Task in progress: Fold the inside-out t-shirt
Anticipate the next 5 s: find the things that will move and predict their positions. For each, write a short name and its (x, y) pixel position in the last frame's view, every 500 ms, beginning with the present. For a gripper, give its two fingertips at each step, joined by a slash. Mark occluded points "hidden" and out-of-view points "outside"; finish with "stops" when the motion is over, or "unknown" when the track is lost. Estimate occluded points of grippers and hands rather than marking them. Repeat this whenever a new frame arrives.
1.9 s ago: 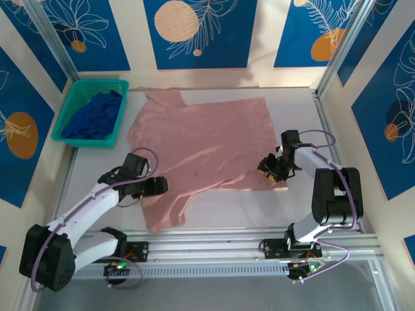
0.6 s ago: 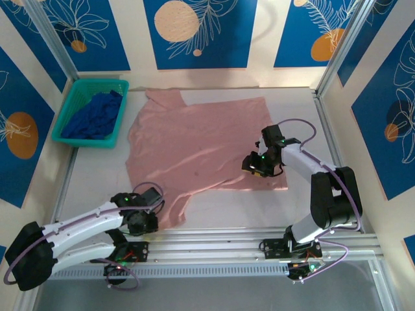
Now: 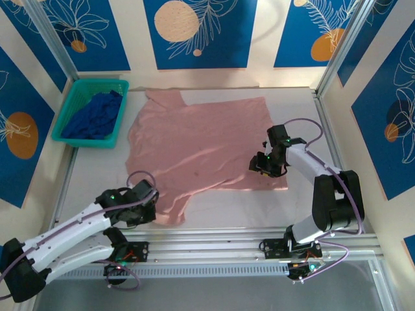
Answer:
pink t-shirt: (197, 150) (197, 150) (197, 150) (197, 150) (197, 150) (198, 149) (199, 142) (193, 128) (189, 123) (202, 137) (185, 150)
robot's left gripper: (149, 216)/(149, 216) (146, 211)/(146, 211) (151, 214)/(151, 214) (151, 207)/(151, 207) (151, 204)/(151, 204) (150, 203)/(150, 203) (137, 186)/(137, 186) (104, 123)/(104, 123) (5, 62)/(5, 62) (88, 10)/(88, 10) (140, 76)/(159, 74)
robot's right gripper: (252, 169)/(262, 172) (261, 168)/(270, 173) (268, 171)/(277, 176) (283, 181)/(291, 188) (282, 185)/(288, 190) (288, 182)/(288, 182) (289, 167)/(289, 167) (300, 111)/(300, 111) (355, 79)/(356, 79) (323, 40)/(324, 41) (268, 83)/(276, 85)

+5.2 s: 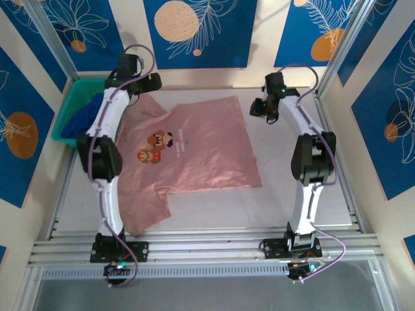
pink t-shirt: (178, 155) (178, 155) (178, 155) (183, 155) (191, 152) (191, 152) (198, 140) stops
robot's left gripper: (138, 86)/(157, 82) (141, 147)/(158, 140) (140, 150)/(158, 144) (146, 158)/(164, 153) (154, 196)/(172, 194) (166, 158)/(182, 155) (186, 128)/(201, 127) (162, 147)/(180, 147) (149, 190)/(161, 188) (149, 194)/(160, 193) (151, 195)/(154, 195)
robot's right gripper: (254, 112)/(263, 114) (253, 173)/(263, 176) (254, 180)/(262, 182) (268, 173)/(269, 174) (280, 159)/(280, 159) (278, 158)/(278, 158) stops

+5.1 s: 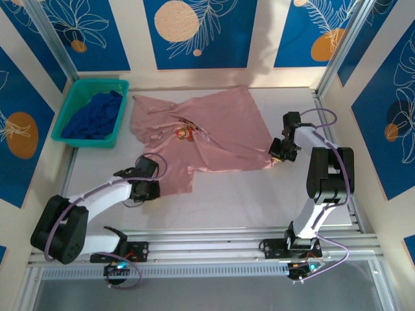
pink t-shirt: (200, 137) (199, 135) (197, 108) (191, 139) (210, 136) (204, 153) (200, 154) (201, 153) (202, 152) (203, 149) (204, 147)
robot's left gripper: (153, 195)/(153, 195) (147, 178)/(147, 178) (77, 82)/(77, 82) outside (109, 29)/(109, 29) (146, 94)/(161, 89) (141, 113)/(157, 107) (146, 138)/(161, 133) (149, 130)/(164, 125) (153, 118)/(168, 115) (149, 117)/(165, 112)
robot's right gripper: (276, 158)/(276, 158) (275, 146)/(275, 146) (318, 69)/(318, 69) (370, 79)/(370, 79) (314, 54)/(315, 54) (263, 95)/(272, 98) (243, 138)/(253, 139) (254, 143)/(263, 146) (260, 141)/(269, 144) (258, 140)/(266, 144) (272, 152)/(282, 158)

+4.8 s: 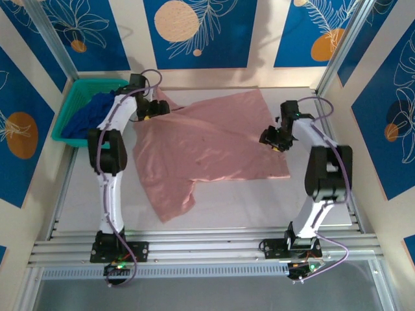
pink t-shirt: (204, 147) (204, 147) (204, 147) (204, 146) (204, 146) (204, 146) (205, 143) (205, 139) (205, 134) (205, 131) (204, 130)
robot's left gripper: (151, 117)/(167, 113) (162, 134)/(179, 130) (162, 148)/(180, 146) (152, 197)/(168, 196) (157, 219)/(168, 218) (161, 219)/(161, 219) (154, 214)/(154, 214) (149, 176)/(149, 176) (144, 147)/(144, 147) (143, 134)/(143, 134) (142, 133)/(142, 133)
robot's right gripper: (263, 143)/(272, 147) (281, 169)/(289, 176) (284, 174)/(290, 179) (288, 174)/(288, 174) (288, 173)/(288, 173) (287, 173)/(287, 173) (289, 174)/(289, 174) (289, 155)/(289, 155) (281, 138)/(282, 138) (280, 131)/(281, 131) (274, 124)/(275, 124)

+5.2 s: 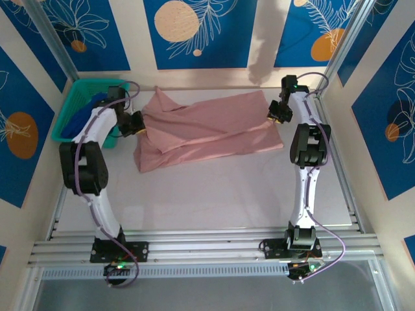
pink t-shirt: (204, 130) (204, 130) (204, 130) (204, 130) (204, 130) (205, 131) (209, 136) (209, 151) stops
robot's left gripper: (143, 130)/(143, 130) (145, 134)/(156, 127) (159, 152)/(170, 148) (167, 140)/(168, 140) (166, 107)/(177, 105) (153, 145)/(165, 142) (148, 170)/(160, 167) (143, 167)/(156, 163) (145, 152)/(153, 150) (145, 153)/(151, 151) (142, 153)/(148, 151)
robot's right gripper: (271, 118)/(275, 120) (261, 124)/(268, 127) (251, 129)/(258, 131) (251, 129)/(258, 131) (251, 133)/(258, 135) (260, 138)/(266, 141) (272, 157)/(277, 159) (239, 156)/(247, 156) (178, 152)/(184, 151) (180, 149)/(181, 149) (183, 147)/(188, 147)

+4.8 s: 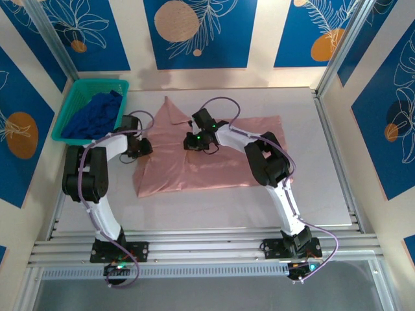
pink t-shirt: (209, 154) (209, 154) (209, 154) (209, 154) (209, 154) (209, 155) (209, 167) (209, 174) stops
robot's left gripper: (143, 153)/(149, 151) (136, 149)/(147, 145) (151, 168)/(161, 164) (145, 161)/(157, 157) (150, 132)/(161, 128) (154, 167)/(166, 163) (152, 186)/(164, 183) (147, 164)/(160, 159) (156, 119)/(166, 116) (162, 113)/(168, 111) (166, 112)/(166, 112)
robot's right gripper: (185, 148)/(187, 148) (187, 150)/(193, 150) (229, 165)/(236, 167) (239, 176)/(246, 178) (237, 145)/(246, 146) (260, 167)/(268, 169) (263, 182)/(272, 184) (257, 165)/(268, 169) (250, 138)/(263, 142) (245, 142)/(258, 146) (246, 140)/(258, 144)

